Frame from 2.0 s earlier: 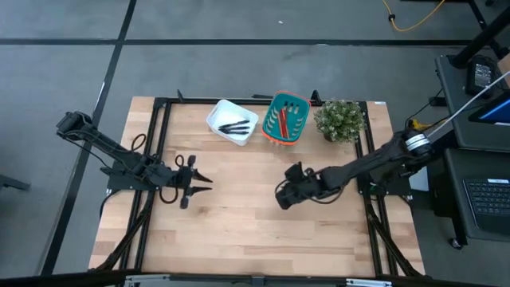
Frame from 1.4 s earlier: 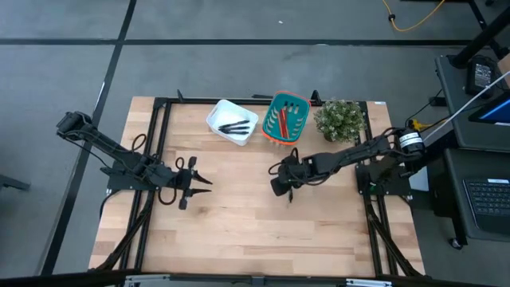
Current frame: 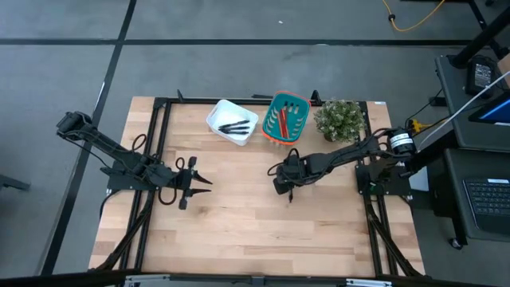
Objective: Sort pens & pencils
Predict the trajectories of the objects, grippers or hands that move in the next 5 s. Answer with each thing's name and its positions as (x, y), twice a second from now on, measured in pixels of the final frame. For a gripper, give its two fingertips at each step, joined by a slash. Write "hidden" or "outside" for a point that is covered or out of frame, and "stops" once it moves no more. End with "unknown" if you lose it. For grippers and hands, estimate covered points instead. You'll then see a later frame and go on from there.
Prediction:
black pen: (292, 190) (292, 189) (295, 188) (293, 187) (275, 183) (262, 182) (253, 180) (244, 169) (240, 152) (235, 135) (230, 122)
robot's left gripper: (213, 185)/(212, 191) (213, 185)/(212, 190) (213, 185)/(212, 191) (213, 185)/(212, 191) (212, 185)/(211, 191) (213, 181)/(212, 187) (214, 177)/(214, 183) (214, 177)/(214, 183) (215, 171)/(216, 176) (216, 160)/(217, 166) (215, 161)/(216, 167)
robot's right gripper: (288, 184)/(294, 182) (290, 184)/(296, 181) (293, 183)/(294, 182) (290, 181)/(291, 180) (270, 181)/(271, 180) (261, 183)/(262, 182) (249, 184)/(249, 183) (245, 171)/(245, 169) (245, 158)/(245, 157) (232, 131)/(233, 130) (229, 118)/(230, 117)

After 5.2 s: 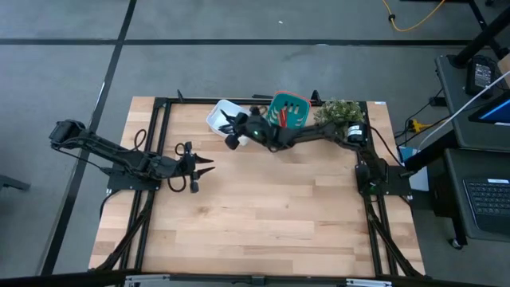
robot's left gripper: (214, 162)/(215, 167) (215, 162)/(215, 167) (215, 161)/(216, 167) (216, 168)/(216, 174) (217, 168)/(217, 174) (216, 174)/(215, 180) (198, 170)/(196, 176) (193, 182)/(190, 188) (191, 195)/(188, 201) (193, 192)/(190, 198) (194, 189)/(192, 195)
robot's right gripper: (228, 118)/(229, 117) (234, 113)/(235, 112) (233, 116)/(233, 115) (234, 123)/(235, 121) (233, 125)/(236, 120) (227, 134)/(231, 128) (227, 144)/(228, 136) (262, 157)/(260, 147) (286, 177)/(282, 166) (290, 183)/(286, 172) (314, 182)/(310, 171)

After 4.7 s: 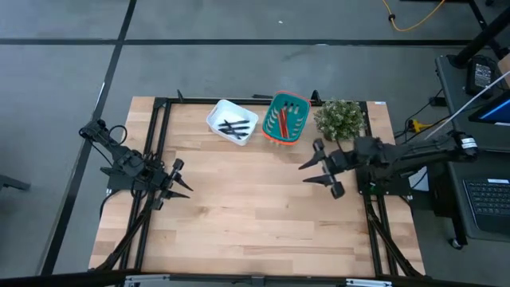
robot's left gripper: (193, 192)/(190, 198) (195, 187)/(193, 192) (199, 179)/(197, 184) (199, 179)/(197, 185) (201, 168)/(201, 174) stops
robot's right gripper: (301, 181)/(297, 170) (315, 182)/(311, 172) (315, 182)/(312, 171) (315, 182)/(311, 172) (314, 177)/(311, 167) (314, 178)/(311, 167) (321, 167)/(319, 156) (324, 156)/(324, 146) stops

